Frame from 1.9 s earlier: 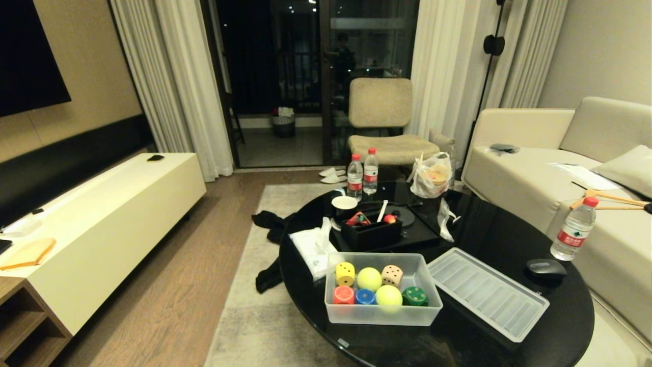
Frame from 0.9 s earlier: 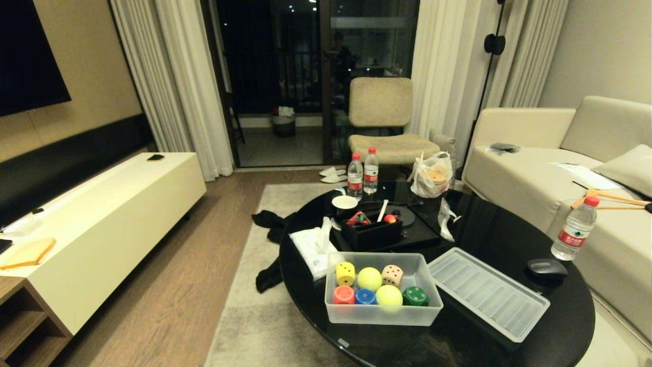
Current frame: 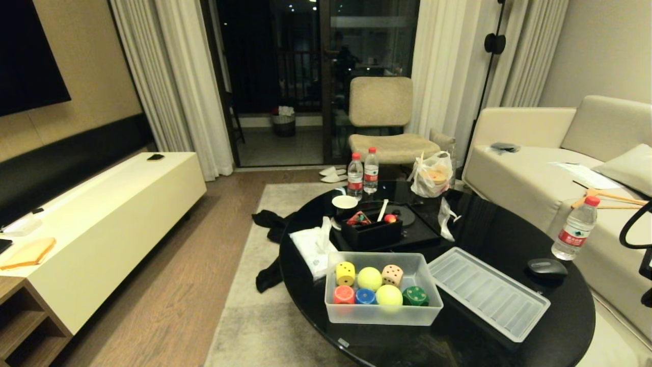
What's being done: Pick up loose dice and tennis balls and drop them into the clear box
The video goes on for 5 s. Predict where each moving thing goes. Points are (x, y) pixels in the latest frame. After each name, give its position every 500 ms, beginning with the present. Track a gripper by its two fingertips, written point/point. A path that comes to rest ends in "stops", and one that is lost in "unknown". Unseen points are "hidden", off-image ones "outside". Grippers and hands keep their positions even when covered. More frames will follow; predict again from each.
robot's right gripper: outside (621, 293)/(633, 301) (584, 274)/(628, 302) (562, 284)/(616, 319) (553, 284)/(613, 317) (540, 284)/(598, 316) (529, 288)/(585, 319) (521, 288)/(575, 316) (516, 292)/(569, 320) (515, 297)/(568, 325) (513, 298)/(565, 327)

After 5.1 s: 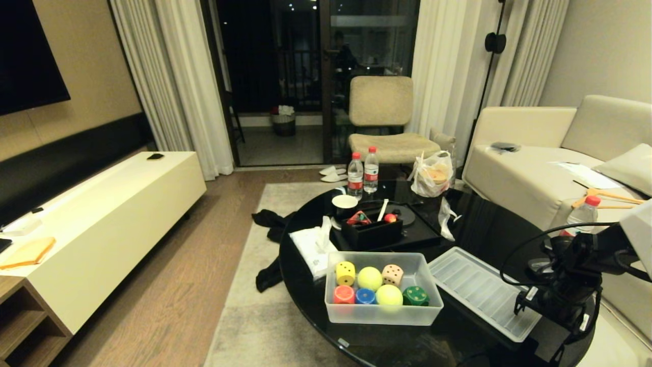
translucent ribbed plastic lid: (486, 293) (487, 294) (489, 296) (495, 295) (502, 292) (519, 290) (529, 271) (541, 250) (530, 214) (482, 196) (446, 202)
robot's right gripper: (513, 298)/(565, 327) (521, 304)/(553, 322) (536, 312)/(538, 314) (539, 308)/(541, 309) (557, 299)/(559, 300) (581, 290)/(583, 291) (597, 274)/(599, 275) (617, 253)/(620, 255) (609, 215)/(611, 216) (556, 186)/(557, 187) (506, 171)/(508, 172)

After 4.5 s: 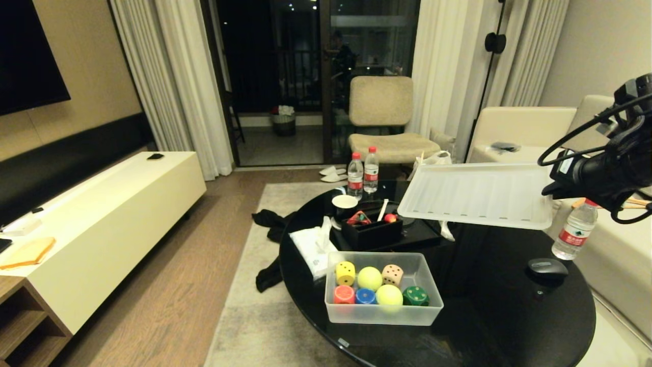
translucent ribbed plastic lid: (479, 195) (444, 203) (409, 211) (387, 221) (386, 238) (384, 252) (384, 255) (383, 260) (382, 262) stops
robot's right gripper: (552, 184)/(554, 186) (504, 170)/(505, 171) (466, 180)/(468, 181) (446, 196)/(447, 197) (439, 212)/(440, 212) (434, 223)/(435, 224) (431, 227)/(432, 227) (430, 230)/(431, 231) (429, 234)/(430, 234) (430, 237)/(431, 238) (433, 239)/(434, 240)

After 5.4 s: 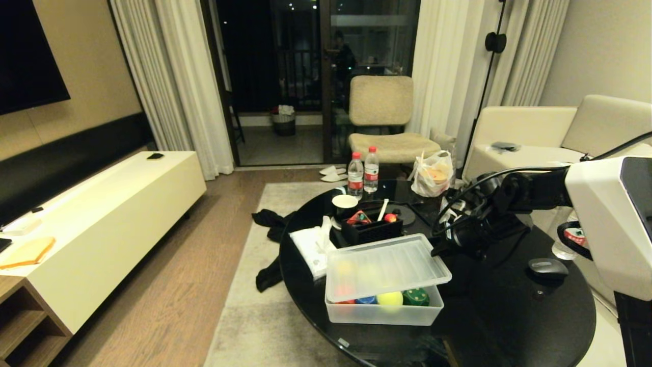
translucent ribbed plastic lid: (387, 267) (389, 270) (388, 272) (383, 275) (383, 274) (383, 272) (382, 275) stops
robot's right gripper: (436, 241)/(437, 242) (439, 244)/(440, 245) (435, 247)/(436, 248) (429, 251)/(430, 251) (431, 251)/(433, 251) (428, 244)/(429, 244) (427, 252)/(428, 252) stops

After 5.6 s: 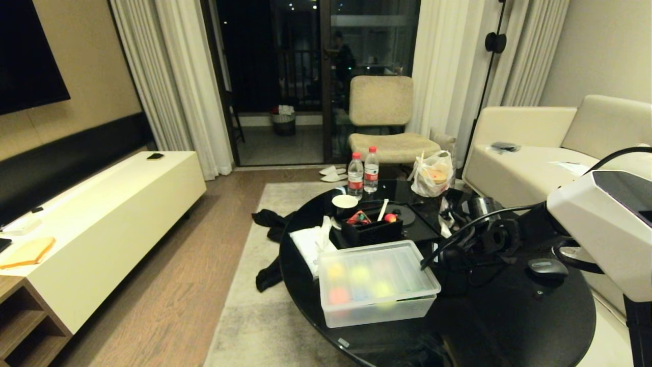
robot's right gripper: (425, 250)/(426, 251) (422, 252)/(429, 254) (418, 245)/(439, 252) (424, 232)/(450, 241) (455, 216)/(456, 217) (488, 216)/(488, 216) (515, 270)/(515, 269) (632, 354)/(633, 354) outside outside outside

